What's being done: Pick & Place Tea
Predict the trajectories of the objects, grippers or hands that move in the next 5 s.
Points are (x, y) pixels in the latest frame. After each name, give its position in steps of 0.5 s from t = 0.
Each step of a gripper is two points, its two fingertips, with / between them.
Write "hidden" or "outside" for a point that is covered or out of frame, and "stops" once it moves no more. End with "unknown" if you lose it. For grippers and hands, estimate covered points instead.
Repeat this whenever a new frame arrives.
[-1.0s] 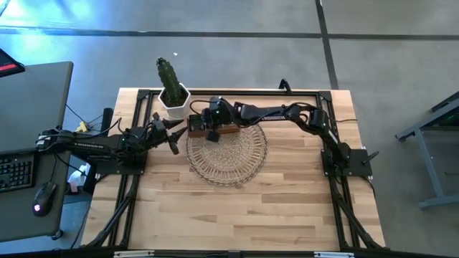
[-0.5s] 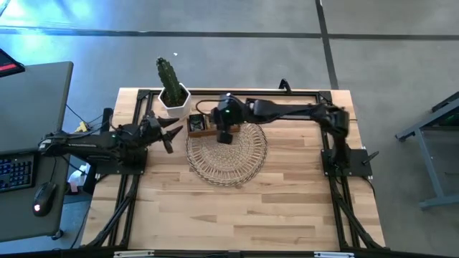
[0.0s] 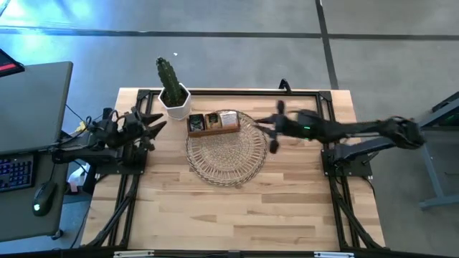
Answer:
robot's left gripper: (163, 115)/(166, 122) (166, 114)/(170, 121) (166, 115)/(170, 121) (178, 128)/(180, 135) (181, 133)/(182, 140) stops
robot's right gripper: (251, 125)/(251, 122) (283, 128)/(284, 125) (289, 129)/(290, 126) (286, 135)/(286, 132) stops

